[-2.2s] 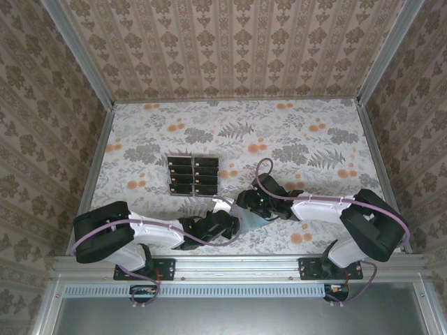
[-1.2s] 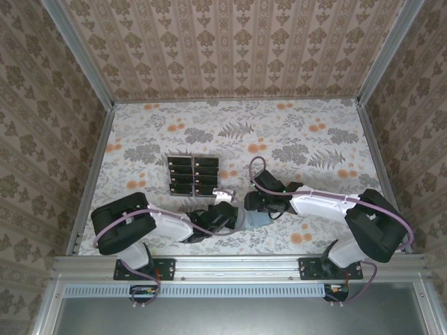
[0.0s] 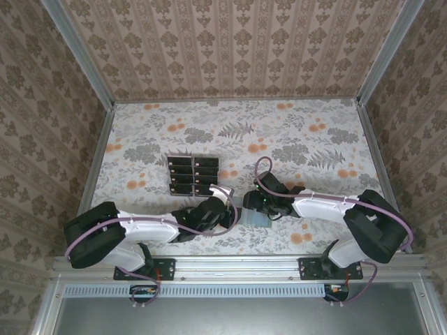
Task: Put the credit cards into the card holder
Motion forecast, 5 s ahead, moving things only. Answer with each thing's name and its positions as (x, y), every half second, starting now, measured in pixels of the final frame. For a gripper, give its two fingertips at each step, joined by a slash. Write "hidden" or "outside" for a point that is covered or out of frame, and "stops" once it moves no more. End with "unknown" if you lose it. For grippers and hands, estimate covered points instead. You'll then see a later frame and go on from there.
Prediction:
robot's left gripper: (227, 203)/(239, 208) (234, 210)/(245, 216) (239, 211)/(250, 218) (243, 208)/(254, 214) (243, 210)/(254, 214) (243, 210)/(253, 214) (243, 210)/(253, 214) (238, 210)/(250, 216) (225, 207)/(238, 212) (207, 201)/(222, 205) (203, 202)/(220, 206)
robot's right gripper: (247, 202)/(259, 206) (245, 201)/(257, 205) (244, 201)/(256, 205) (245, 201)/(258, 205) (254, 197)/(267, 203) (254, 201)/(267, 206) (251, 201)/(263, 206) (248, 201)/(260, 207) (238, 197)/(249, 202) (220, 195)/(232, 200) (240, 196)/(254, 199)

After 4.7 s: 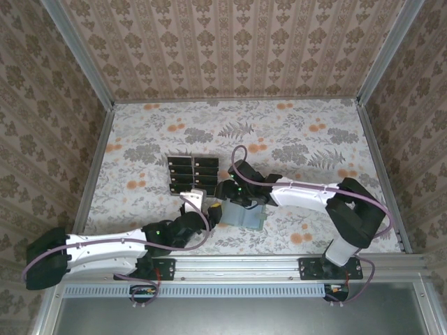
clear tiered stand with black cards: (193, 175) (193, 175) (193, 175) (193, 175) (193, 175) (194, 175) (199, 173) (212, 168) (222, 163) (231, 158) (237, 156)
black credit card: (181, 188) (181, 188) (181, 188) hidden hidden (182, 188) (188, 188) (202, 183) (211, 178) (220, 173) (226, 170)
robot's left gripper: (202, 200)/(218, 203) (209, 199)/(226, 204) (211, 201)/(228, 206) (166, 174)/(191, 170) (144, 166)/(160, 152) (158, 163)/(171, 149) (169, 163)/(181, 150) (184, 157)/(197, 146) (204, 143)/(218, 132) (211, 136)/(224, 125) (189, 133)/(200, 121)
robot's right gripper: (218, 194)/(231, 198) (256, 207)/(271, 210) (263, 213)/(278, 215) (240, 186)/(255, 188) (217, 185)/(232, 182) (217, 183)/(232, 180) (226, 175)/(241, 173) (239, 165)/(254, 164) (254, 158)/(268, 160) (263, 159)/(278, 161) (257, 155)/(271, 156)

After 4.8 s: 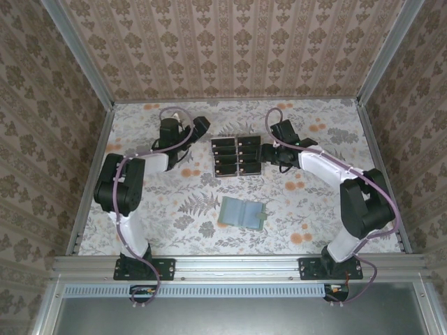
black credit card: (226, 170) (226, 170) (226, 170) (226, 170) (226, 170) (226, 170) (225, 170) (225, 170) (223, 170) (219, 167) (237, 177)
robot's left gripper: (196, 134)/(208, 122) (180, 141)/(192, 128) (159, 159)/(175, 145) (155, 165)/(171, 151) (156, 165)/(172, 152) (156, 165)/(172, 151) (157, 164)/(172, 150) (158, 162)/(173, 149) (160, 161)/(175, 148) (160, 161)/(175, 148) (165, 168)/(181, 157)
robot's right gripper: (261, 156)/(276, 158) (234, 159)/(247, 153) (223, 167)/(229, 159) (222, 171)/(227, 162) (222, 173)/(226, 165) (223, 173)/(225, 167) (225, 171)/(227, 166) (225, 169)/(226, 167) (223, 165)/(223, 165) (219, 161)/(219, 161) (234, 169)/(234, 169)

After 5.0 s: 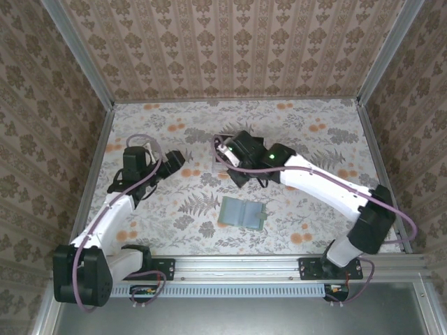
light blue card holder wallet: (242, 213) (242, 213) (242, 213) (241, 212) (237, 210) (234, 208) (233, 208) (233, 208) (235, 209) stops
black credit card: (237, 177) (241, 187) (245, 198) (248, 205) (245, 202) (243, 200) (241, 197) (271, 198) (275, 201) (266, 199) (255, 198)
robot's left gripper: (165, 169)/(182, 157) (186, 185)/(208, 183) (188, 189)/(212, 190) (187, 191)/(211, 192) (187, 194)/(211, 195) (190, 196)/(213, 198) (193, 199)/(216, 201) (204, 203)/(227, 204) (213, 207)/(236, 209) (210, 207)/(234, 209) (197, 198)/(221, 200)
robot's right gripper: (235, 170)/(235, 170) (254, 199)/(254, 199) (251, 203)/(251, 203) (251, 205)/(251, 205) (252, 206)/(252, 206) (244, 198)/(244, 198) (244, 196)/(244, 196) (274, 198)/(274, 198) (278, 201)/(278, 201) (275, 199)/(275, 199) (257, 198)/(257, 198)

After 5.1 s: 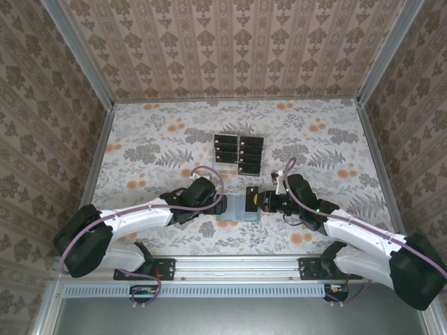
black credit card: (252, 199) (248, 197) (246, 198) (246, 199) (245, 199) (244, 201) (243, 202) (241, 203) (248, 204) (251, 204) (253, 205)
robot's left gripper: (198, 199)/(221, 201) (200, 204)/(223, 207) (196, 202)/(220, 206) (196, 203)/(220, 207) (195, 203)/(219, 206) (195, 204)/(219, 206) (195, 204)/(218, 205) (194, 204)/(218, 205) (190, 208)/(214, 210) (205, 198)/(228, 204) (204, 201)/(227, 208)
robot's right gripper: (255, 198)/(255, 198) (251, 197)/(251, 197) (248, 197)/(248, 197) (249, 198)/(249, 198) (249, 198)/(249, 198) (246, 200)/(246, 200) (245, 202)/(245, 202) (243, 203)/(243, 203) (251, 205)/(251, 205) (255, 204)/(255, 204) (257, 205)/(257, 205)

